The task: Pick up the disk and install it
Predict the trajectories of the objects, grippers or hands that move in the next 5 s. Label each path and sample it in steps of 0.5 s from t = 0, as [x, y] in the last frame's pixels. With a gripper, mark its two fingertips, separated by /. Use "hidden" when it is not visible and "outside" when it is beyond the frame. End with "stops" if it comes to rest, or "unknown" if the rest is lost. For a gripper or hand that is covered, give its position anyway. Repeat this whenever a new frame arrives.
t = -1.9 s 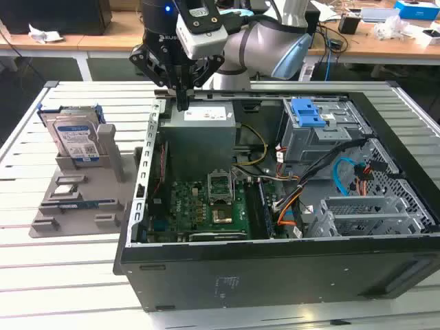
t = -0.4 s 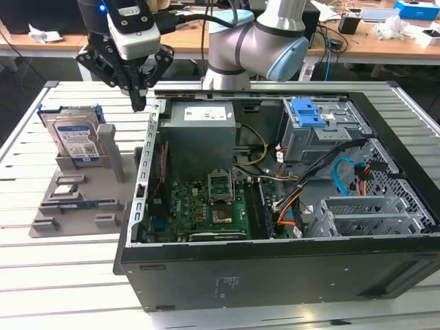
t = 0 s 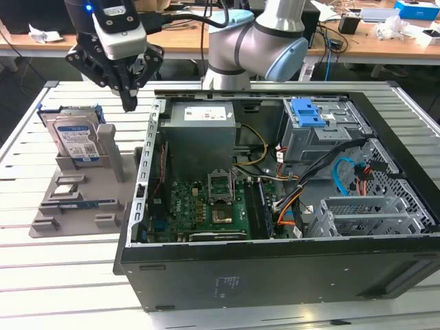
gripper: [131, 107]/[131, 107] [119, 108]/[119, 108] [109, 108]/[109, 108] [95, 108]/[95, 108] [82, 109]/[82, 109] [73, 107]/[72, 107] [60, 104]/[60, 104] [47, 102]/[46, 102] [30, 102]/[30, 102] stops

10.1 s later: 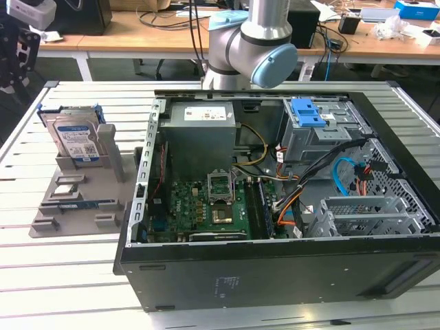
gripper: [24, 101]/[24, 101] [24, 101]/[24, 102] [23, 102]/[23, 102] [23, 102]/[23, 102] [22, 102]/[22, 102] [22, 102]/[22, 102] [22, 102]/[21, 103] [22, 102]/[21, 103] [22, 101]/[21, 104] [26, 95]/[16, 109] [28, 92]/[13, 110]

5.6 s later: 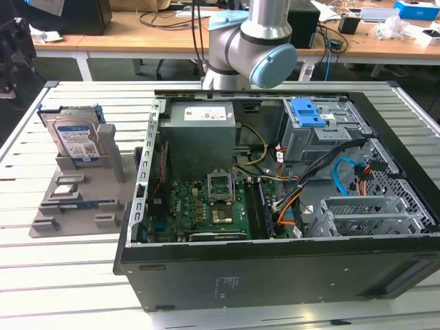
gripper: [32, 90]/[19, 108] [40, 89]/[29, 106] [49, 91]/[39, 107] [55, 93]/[45, 109] [60, 95]/[51, 110] [63, 99]/[54, 114] [64, 104]/[57, 119] [66, 110]/[60, 125] [68, 115]/[62, 130] [71, 118]/[65, 133] [71, 118]/[66, 134]

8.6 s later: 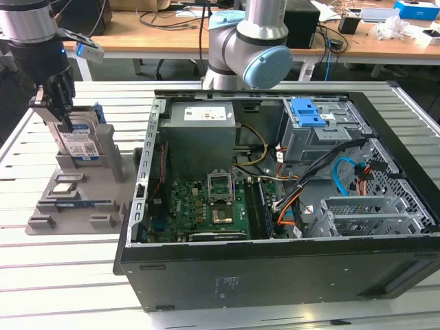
hard disk in blue caddy: [76, 133] [76, 131] [75, 129] [75, 127] [74, 124] [73, 122] [73, 119] [72, 116] [71, 113] [70, 110] [69, 107]
gripper: [71, 122]/[67, 131] [71, 122]/[67, 131] [70, 119]/[66, 127] [69, 116]/[65, 124] [69, 113]/[64, 121] [68, 110]/[63, 118] [67, 106]/[62, 114] [66, 104]/[61, 112] [65, 100]/[60, 108] [63, 96]/[58, 104] [62, 93]/[57, 101]

